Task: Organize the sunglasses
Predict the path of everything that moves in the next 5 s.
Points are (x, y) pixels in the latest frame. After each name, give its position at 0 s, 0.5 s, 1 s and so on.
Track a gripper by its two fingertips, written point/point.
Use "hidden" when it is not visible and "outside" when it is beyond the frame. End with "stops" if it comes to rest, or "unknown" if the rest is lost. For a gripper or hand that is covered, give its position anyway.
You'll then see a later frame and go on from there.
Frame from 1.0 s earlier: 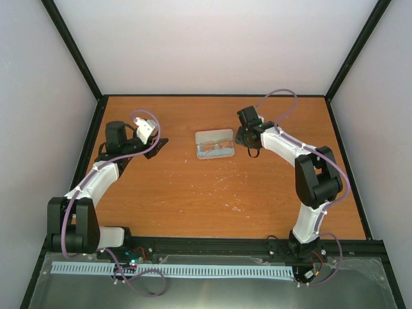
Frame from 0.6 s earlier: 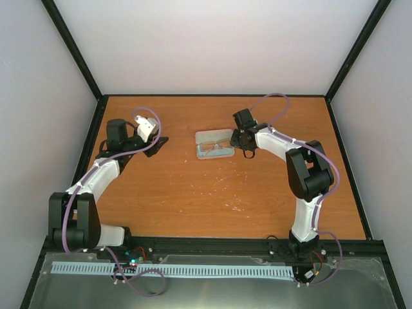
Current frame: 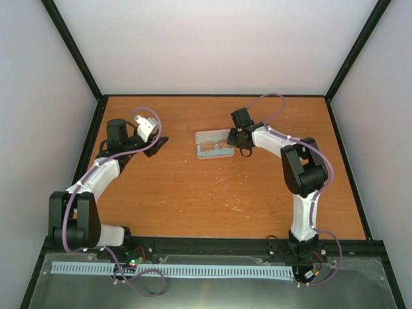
robot's left gripper: (159, 131)/(167, 138) (160, 131)/(167, 138) (160, 131)/(167, 138) (160, 131)/(167, 138) (160, 131)/(167, 138) (160, 131)/(167, 138) (164, 114)/(169, 120) (188, 112)/(191, 116) (200, 127)/(202, 130) (202, 134)/(203, 138) (203, 131)/(205, 134)
robot's right gripper: (235, 142)/(235, 142) (234, 145)/(234, 145) (236, 146)/(236, 146) (234, 142)/(234, 142) (233, 144)/(233, 144) (233, 148)/(233, 148) (242, 144)/(242, 145) (235, 158)/(236, 158) (229, 156)/(229, 156) (228, 150)/(228, 150) (228, 146)/(228, 146)

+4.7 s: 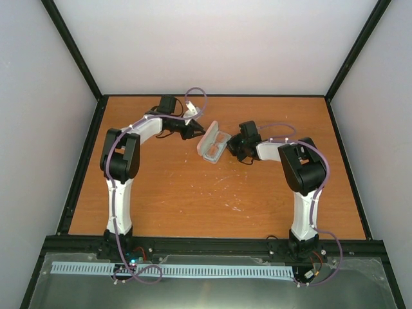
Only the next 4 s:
robot's left gripper: (203, 130)/(205, 133) (205, 131)/(207, 135) (209, 132)/(211, 135) (214, 134)/(215, 138) (215, 141)/(216, 143) (214, 132)/(215, 135) (218, 141)/(220, 144) (212, 134)/(218, 150) (175, 104)/(193, 120)
robot's right gripper: (228, 147)/(228, 148) (227, 145)/(227, 146) (226, 145)/(226, 145) (225, 144)/(226, 144) (223, 143)/(223, 143) (243, 144)/(244, 145) (253, 144)/(254, 146) (257, 145)/(260, 147) (264, 145)/(270, 147)

